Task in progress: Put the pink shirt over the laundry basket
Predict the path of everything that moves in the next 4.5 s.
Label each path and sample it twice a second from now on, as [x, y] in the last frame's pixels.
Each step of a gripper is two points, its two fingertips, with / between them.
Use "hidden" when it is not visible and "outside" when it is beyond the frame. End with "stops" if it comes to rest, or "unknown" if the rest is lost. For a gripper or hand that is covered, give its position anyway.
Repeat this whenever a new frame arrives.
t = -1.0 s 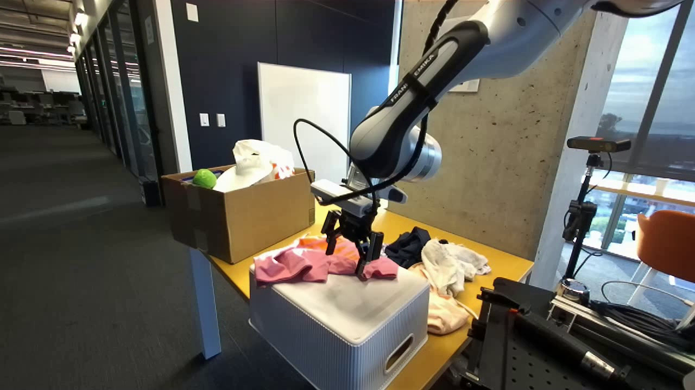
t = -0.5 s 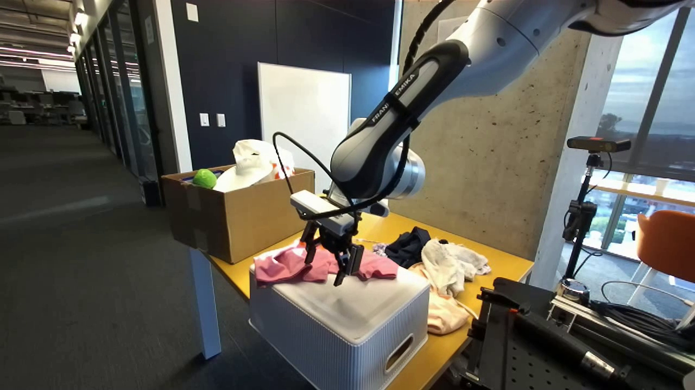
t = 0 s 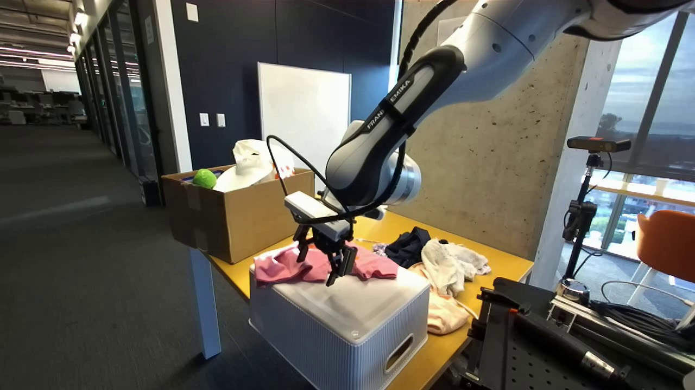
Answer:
pink shirt: [325, 261] [325, 261] [325, 262] [325, 263] [327, 266] [338, 272] [350, 277] [366, 297] [368, 310] [367, 311]
gripper: [328, 284]/[301, 263] [329, 278]/[303, 258] [322, 279]/[297, 258] [307, 283]/[295, 273] [308, 281]/[307, 280] [331, 287]/[329, 285] [360, 284]/[358, 282] [352, 284]/[347, 281] [383, 267]/[357, 250] [418, 262]/[383, 242]

